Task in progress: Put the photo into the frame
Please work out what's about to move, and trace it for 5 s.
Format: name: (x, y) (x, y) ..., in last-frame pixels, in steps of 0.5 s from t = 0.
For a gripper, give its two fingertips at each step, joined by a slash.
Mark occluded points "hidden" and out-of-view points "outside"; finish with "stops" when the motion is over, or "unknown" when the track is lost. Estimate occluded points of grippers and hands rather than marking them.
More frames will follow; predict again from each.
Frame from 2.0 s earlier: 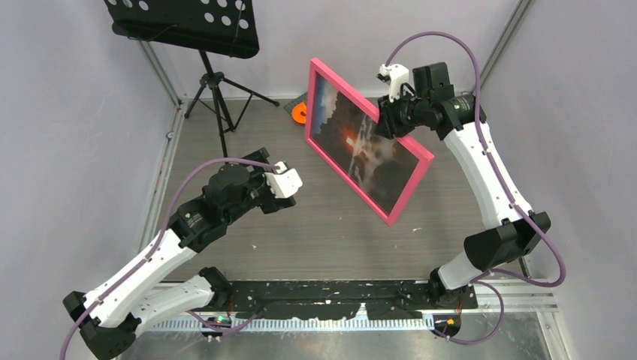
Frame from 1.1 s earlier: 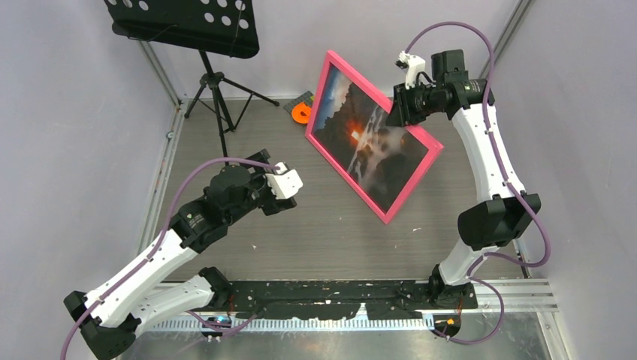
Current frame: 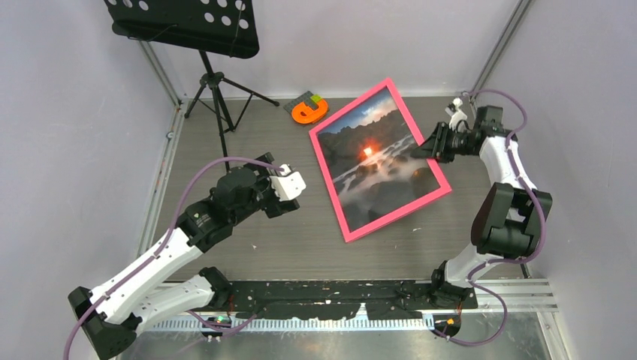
pink frame with sunset photo: (372, 161) (362, 179) (364, 182) (366, 185) (369, 187) (368, 187) (368, 188) (367, 188) (367, 188) (363, 188) (354, 187)
robot's right gripper: (412, 155)/(416, 157) (403, 183)/(406, 186) (405, 189)/(407, 192) (406, 192)/(410, 197) (407, 191)/(416, 199) (412, 192)/(425, 200) (416, 192)/(435, 198) (403, 202)/(423, 198) (409, 210)/(429, 203) (411, 222)/(427, 213) (394, 231)/(405, 220)

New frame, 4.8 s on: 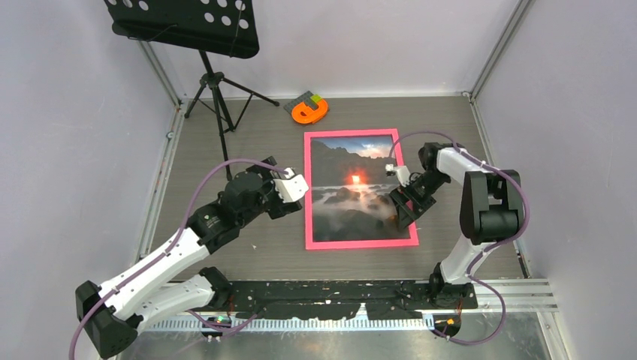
robot's left gripper: (271, 165)/(288, 194) (257, 167)/(277, 194) (235, 168)/(262, 186) (210, 166)/(242, 176) (200, 177)/(233, 183) (197, 184)/(230, 187) stops
robot's right gripper: (400, 229)/(413, 218) (390, 224)/(404, 211) (408, 188)/(433, 174) (428, 177)/(458, 171) (431, 183)/(463, 178) (433, 181)/(466, 177) stops

